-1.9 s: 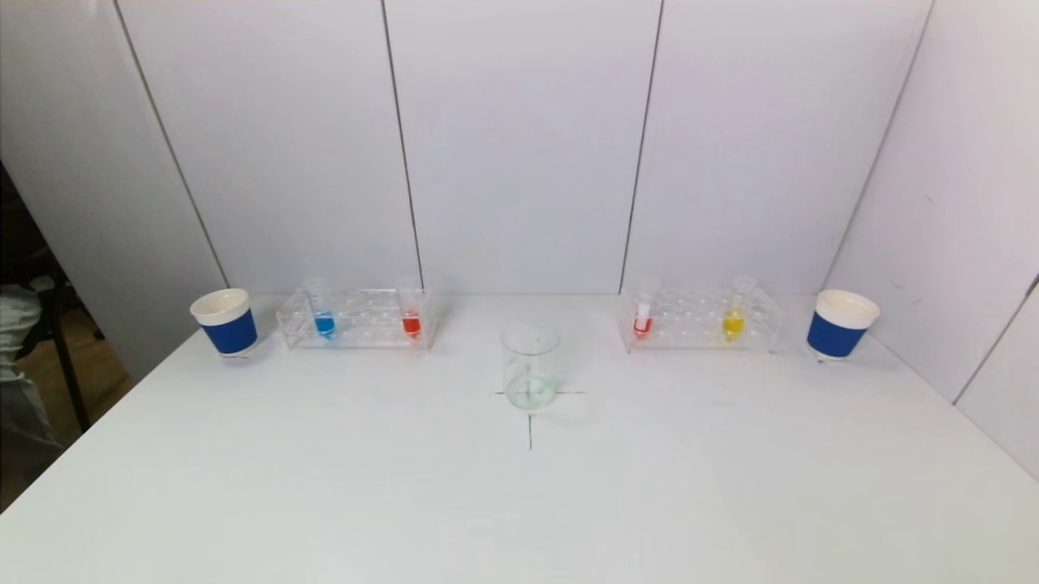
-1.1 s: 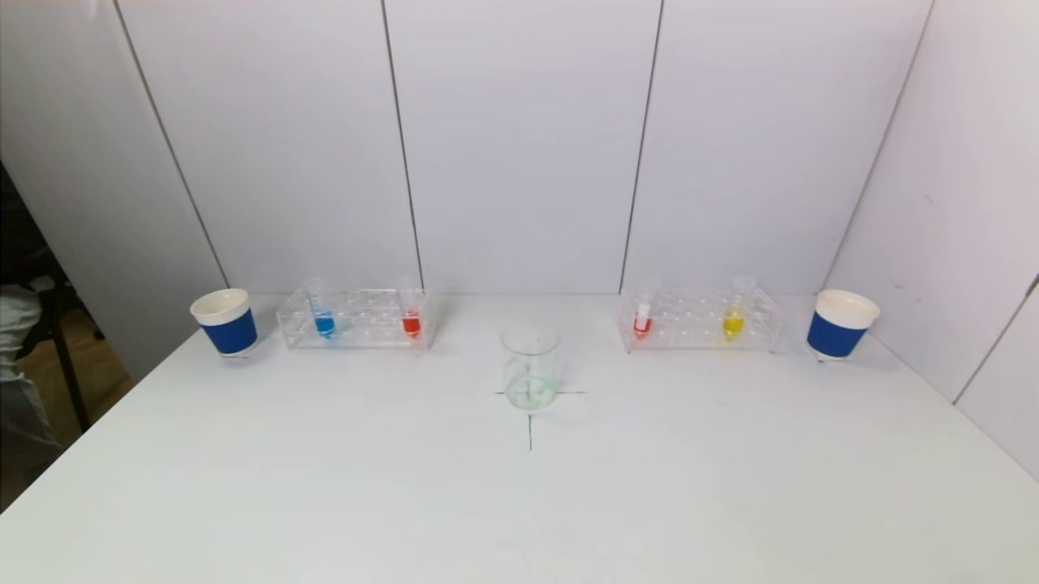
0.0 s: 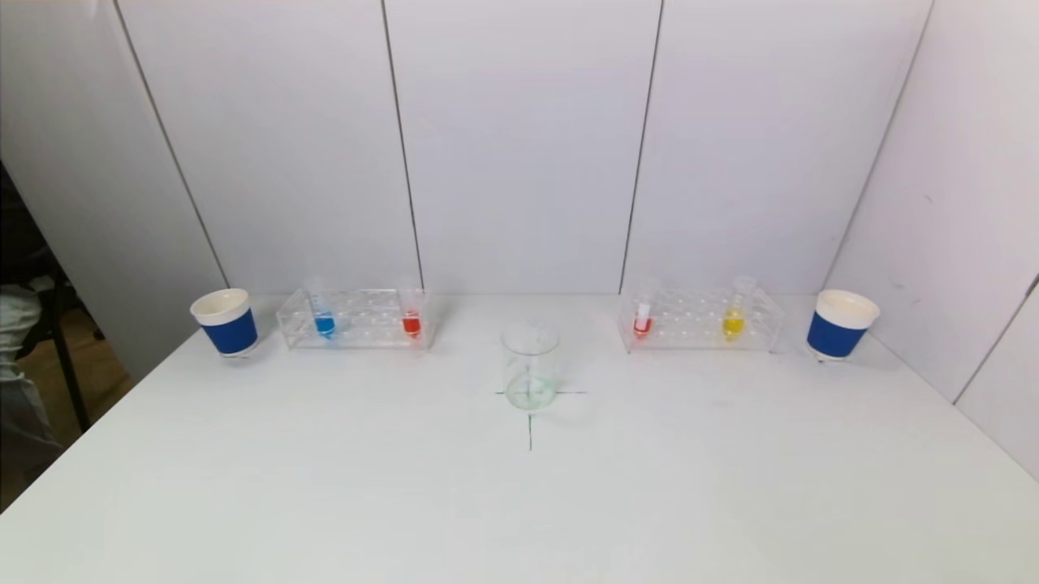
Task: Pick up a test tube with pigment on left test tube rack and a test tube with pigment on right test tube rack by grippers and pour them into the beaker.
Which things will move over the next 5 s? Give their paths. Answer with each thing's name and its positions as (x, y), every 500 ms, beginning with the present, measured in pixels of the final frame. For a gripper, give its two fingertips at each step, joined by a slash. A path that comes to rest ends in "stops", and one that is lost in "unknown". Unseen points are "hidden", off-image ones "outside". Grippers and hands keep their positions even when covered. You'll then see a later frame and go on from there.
robot's left gripper: outside outside/(15, 450) (46, 291)/(165, 295) (176, 292)/(264, 296) (238, 309)/(308, 312) (255, 318)/(320, 321) (262, 309)/(325, 313) (270, 299)/(331, 303) (278, 296)/(337, 300) (281, 287)/(340, 291) (284, 280)/(341, 284)

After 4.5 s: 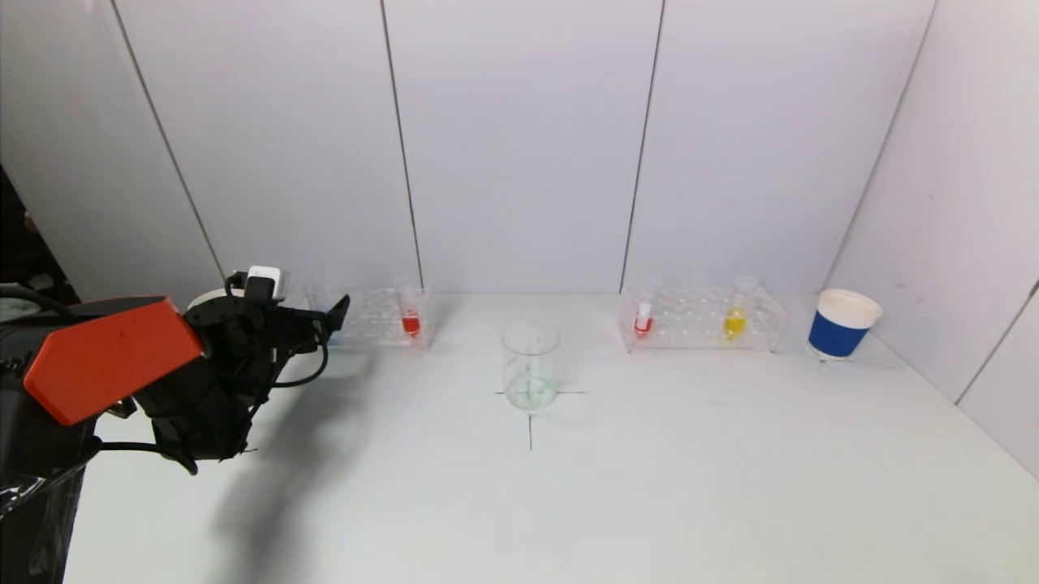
robot's left gripper: (281, 288)/(339, 292) (283, 280)/(341, 284) (287, 279)/(344, 283) (289, 283)/(347, 286) (292, 285)/(349, 288) (292, 285)/(349, 288) (292, 285)/(349, 288) (291, 285)/(348, 288) (299, 286)/(339, 288) (312, 287)/(327, 288) (312, 287)/(326, 287)

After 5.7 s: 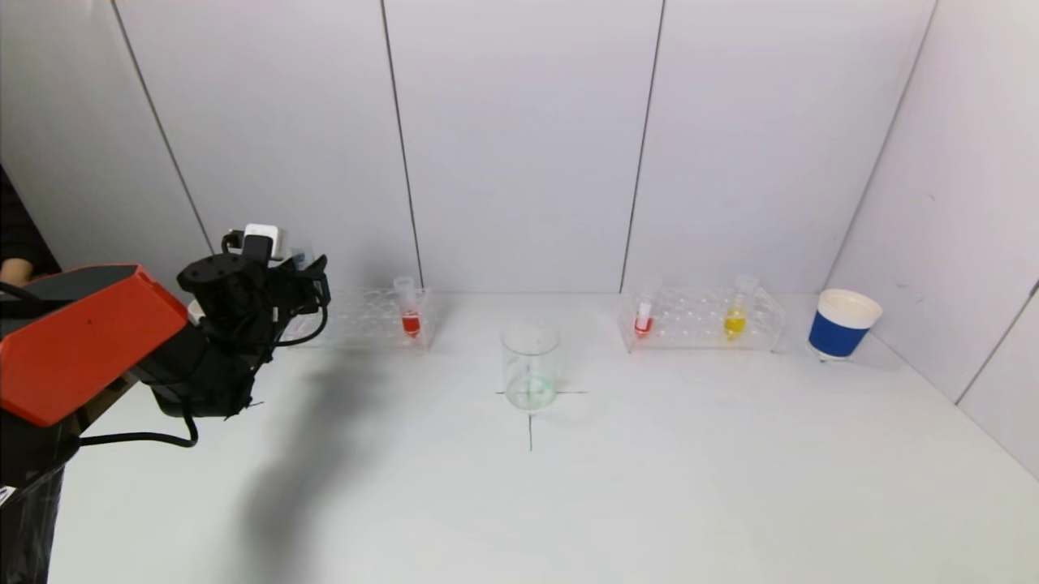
test tube with blue pigment: (307, 279) (292, 215) (336, 157) (388, 185) (440, 227) (492, 268) (498, 271) (504, 272) (509, 272) (513, 285) (512, 288)
robot's left gripper: (300, 251)/(315, 252) (285, 187)/(302, 188) (324, 121)/(342, 123) (437, 145)/(452, 151) (503, 215)/(511, 228) (517, 245)/(522, 261) (519, 256)/(521, 275) (521, 251)/(522, 269) (530, 249)/(532, 267) (534, 264)/(535, 282) (534, 270)/(534, 287)

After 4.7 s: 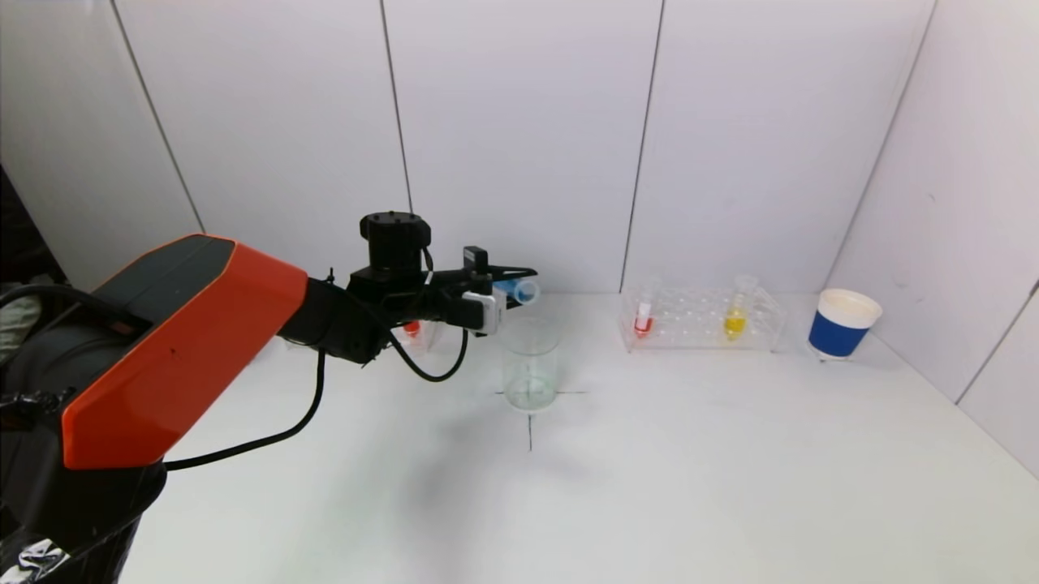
test tube with blue pigment: (513, 287) (511, 289) (508, 292) (508, 292) (509, 286) (511, 284) (512, 282) (514, 279) (516, 274) (493, 243) (453, 193)
robot's left gripper: (534, 267)/(534, 285) (533, 270)/(533, 287) (527, 275)/(526, 291) (528, 277)/(526, 292) (530, 271)/(527, 286) (531, 268)/(528, 283) (533, 266)/(530, 280) (533, 263)/(530, 277) (535, 259)/(531, 272) (535, 255)/(530, 268) (510, 186)/(513, 202)

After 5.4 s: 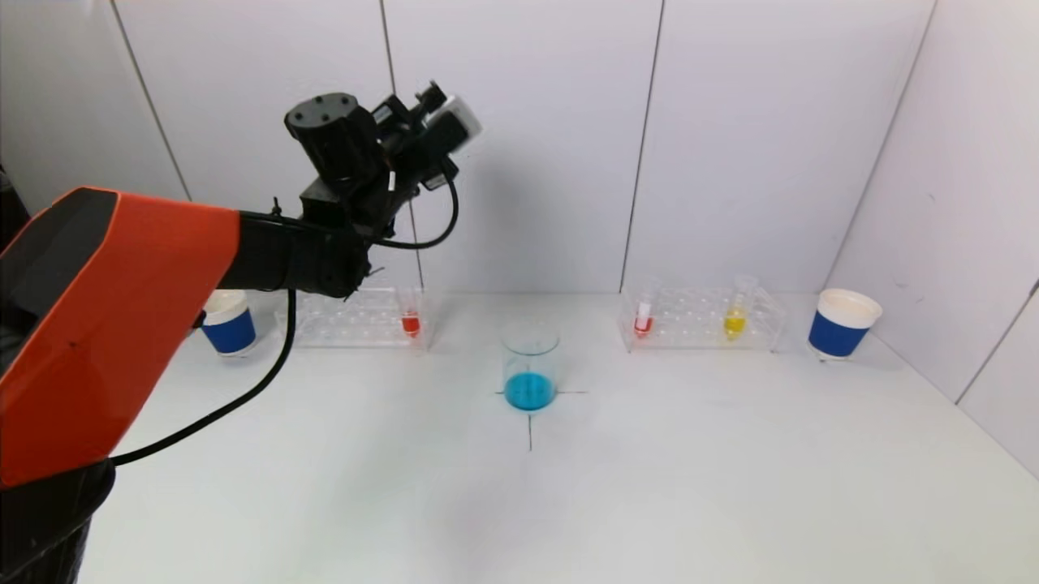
test tube with blue pigment: (422, 152) hidden hidden hidden (192, 220) (203, 250) (213, 281) (221, 296) (224, 301) stops
robot's left gripper: (436, 97)/(450, 112) (211, 1)/(238, 9) (114, 70)/(140, 71) (127, 134)/(151, 131) (159, 185)/(179, 182) (171, 217)/(191, 213) (174, 240)/(192, 237) (188, 258)/(206, 255) (191, 266)/(209, 263) (191, 266)/(209, 263) (179, 267)/(220, 259)

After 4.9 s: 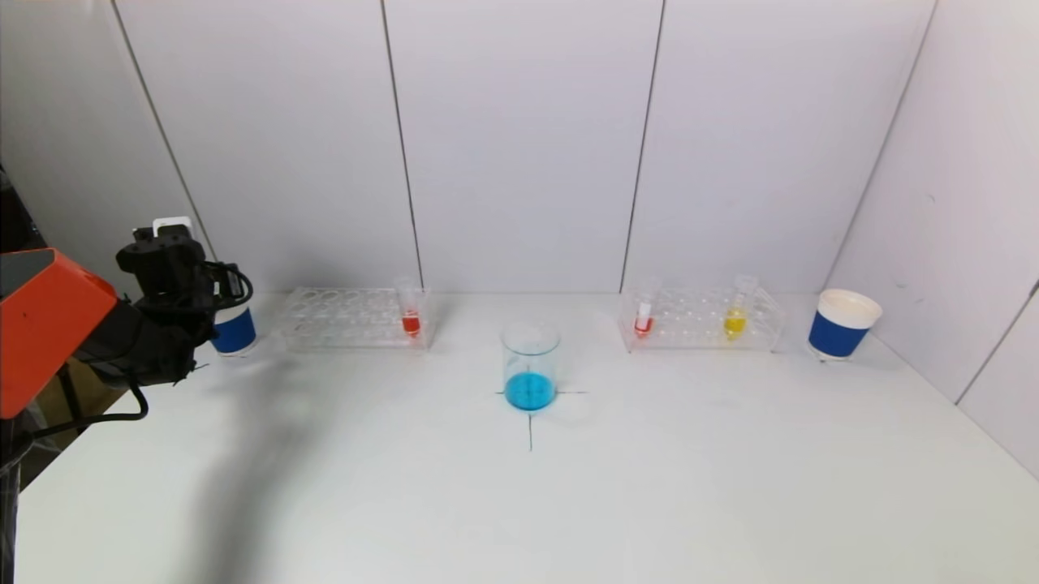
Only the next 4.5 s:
robot's left gripper: (185, 265)/(214, 260) (165, 269)/(234, 257) (170, 258)/(240, 247) (185, 214)/(261, 210) (185, 204)/(276, 210) (17, 228)/(157, 234) outside/(6, 317) outside outside outside

